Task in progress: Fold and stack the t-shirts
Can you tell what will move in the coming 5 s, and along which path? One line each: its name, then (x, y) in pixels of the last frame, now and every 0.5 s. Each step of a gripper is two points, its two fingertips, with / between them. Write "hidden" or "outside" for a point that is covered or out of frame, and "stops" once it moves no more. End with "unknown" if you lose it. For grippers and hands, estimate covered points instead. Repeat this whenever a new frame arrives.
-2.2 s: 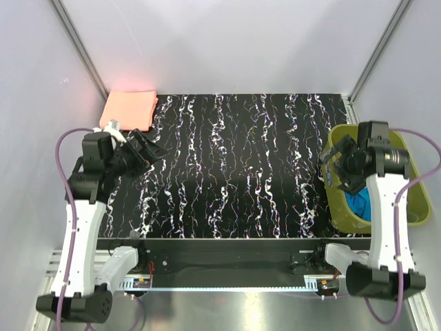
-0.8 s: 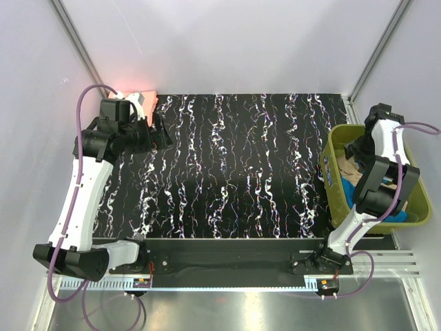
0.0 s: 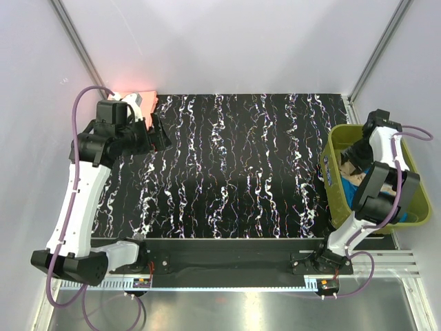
tan t-shirt: (369, 179) (387, 149) (407, 101) (300, 128) (223, 163) (221, 161) (222, 161) (222, 161) (222, 161) (223, 161) (211, 147)
robot's left gripper: (146, 147)/(171, 143) (144, 144)/(169, 140) (148, 154)/(171, 148) (141, 173)/(163, 166) (155, 191)/(173, 181) (171, 205)/(188, 198) (176, 213)/(191, 208) (178, 208)/(188, 205) (180, 202)/(183, 200) (180, 198)/(181, 198) (181, 159)/(181, 159)
robot's right gripper: (344, 165)/(352, 174) (387, 128)/(387, 128) outside (255, 55)/(255, 55) (240, 174)/(250, 178) (213, 191)/(227, 192) (209, 203)/(217, 203) (205, 196)/(211, 196) (199, 199)/(207, 200) (209, 202)/(209, 202) (226, 165)/(226, 165)

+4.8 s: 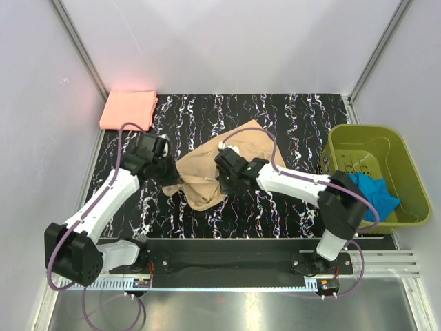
tan t-shirt: (222, 162) (198, 128) (130, 139) (184, 170) (205, 165) (205, 165) (205, 165) (205, 167) (203, 170) stops
robot's left gripper: (182, 181)/(182, 181) (158, 103)/(158, 103) (79, 103)/(79, 103) (232, 145)/(232, 145) (210, 153)/(228, 151) (177, 181)/(183, 177) (178, 180)/(186, 177) (174, 185)/(183, 182) (168, 181)/(178, 178) (175, 180)/(187, 177) (175, 190)/(187, 187)
robot's right gripper: (223, 190)/(223, 190) (214, 93)/(214, 93) (161, 60)/(161, 60) (242, 107)/(242, 107) (276, 131)/(294, 135) (253, 155)/(258, 157) (272, 172)/(292, 178) (276, 178)/(276, 178) (256, 128)/(256, 128) (271, 136)/(284, 144) (268, 163)/(273, 168)

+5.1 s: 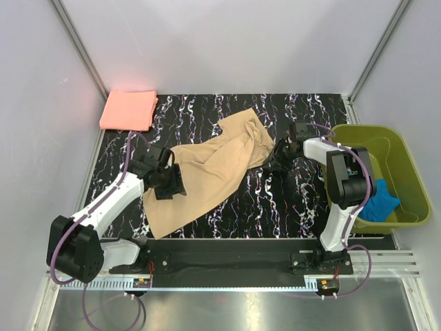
tan t-shirt: (204, 172) (205, 172) (208, 172) (210, 170) (214, 166) stops
robot's left gripper: (172, 197)/(185, 193) (173, 196)/(185, 192) (178, 190)/(190, 186) (178, 187)/(190, 183) (185, 174)/(197, 171) (165, 181)/(183, 175) (143, 206)/(160, 195) (138, 214)/(151, 201) (144, 228)/(153, 218) (145, 224)/(153, 216) (143, 222)/(152, 212)
robot's right gripper: (264, 163)/(270, 168) (264, 161)/(264, 161) (281, 173)/(281, 173) (272, 177)/(281, 180) (270, 203)/(274, 206) (262, 204)/(266, 207) (267, 206)/(267, 206) (282, 207)/(282, 207) (278, 208)/(278, 208) (273, 207)/(273, 207) (271, 210)/(271, 210)

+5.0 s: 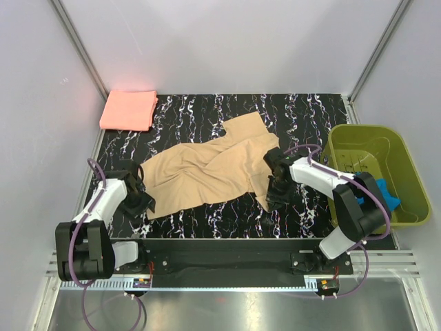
tan t-shirt: (214, 166) (214, 166) (214, 166) (214, 166) (214, 166) (214, 166) (215, 165) (212, 154) (213, 139) (235, 155) (221, 189)
robot's left gripper: (143, 222)/(152, 212) (149, 219)/(152, 215) (151, 216)/(151, 216) (151, 216)/(151, 216) (151, 216)/(151, 216) (151, 216)/(151, 216) (150, 216)/(150, 216) (136, 164)/(136, 164) (102, 93)/(102, 93) (51, 120)/(51, 120) (124, 104)/(124, 104)
robot's right gripper: (270, 210)/(270, 210) (266, 210)/(269, 210) (273, 212)/(275, 213) (266, 208)/(274, 212) (268, 207)/(274, 211) (269, 205)/(275, 209) (272, 207)/(272, 207) (300, 138)/(300, 138) (332, 90)/(332, 90) (411, 110)/(411, 110) (317, 71)/(317, 71)

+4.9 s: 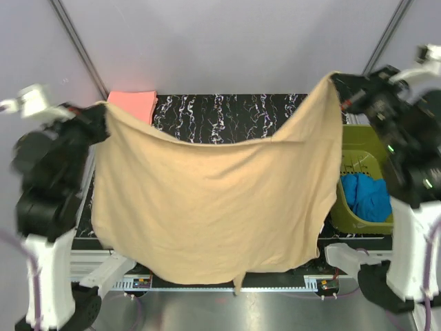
tan t-shirt: (220, 193) (224, 173) (225, 161) (225, 162) (225, 165) (225, 165) (225, 163) (225, 161) (225, 162) (224, 163) (221, 151)
robot's left gripper: (103, 102)/(103, 102) (140, 132)/(140, 132) (143, 126)/(143, 126) (143, 135)/(143, 135) (143, 145)/(143, 145) (144, 154)/(144, 154) (143, 139)/(143, 139) (142, 123)/(142, 123) (143, 130)/(143, 130) (144, 139)/(144, 139) (122, 103)/(122, 103)
robot's right gripper: (334, 73)/(334, 73) (282, 91)/(282, 91) (277, 96)/(277, 96) (284, 110)/(284, 110) (286, 132)/(286, 132) (285, 142)/(285, 142) (285, 129)/(285, 129) (281, 90)/(281, 90) (281, 116)/(281, 116) (284, 117)/(284, 117) (310, 90)/(310, 90)

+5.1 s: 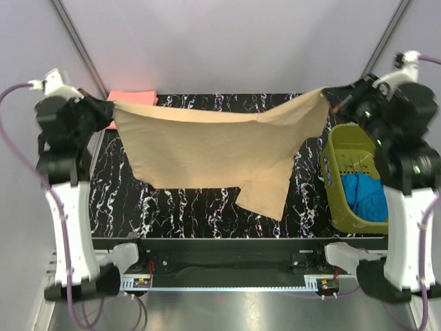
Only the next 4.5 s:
tan t-shirt: (220, 148) (236, 169) (225, 181) (223, 178) (223, 177) (223, 182) stops
robot's left gripper: (112, 102)/(112, 102) (67, 109)/(67, 109) (102, 105)/(102, 105) (134, 143)/(134, 143) (141, 142)/(141, 142) (139, 155)/(139, 155) (140, 159)/(140, 159) (140, 163)/(140, 163) (138, 151)/(138, 151) (140, 163)/(140, 163)
robot's right gripper: (325, 89)/(325, 89) (392, 109)/(392, 109) (331, 63)/(331, 63) (281, 99)/(281, 99) (275, 105)/(275, 105) (282, 128)/(282, 128) (281, 145)/(281, 145) (281, 143)/(281, 143) (279, 113)/(279, 113) (280, 131)/(280, 131)

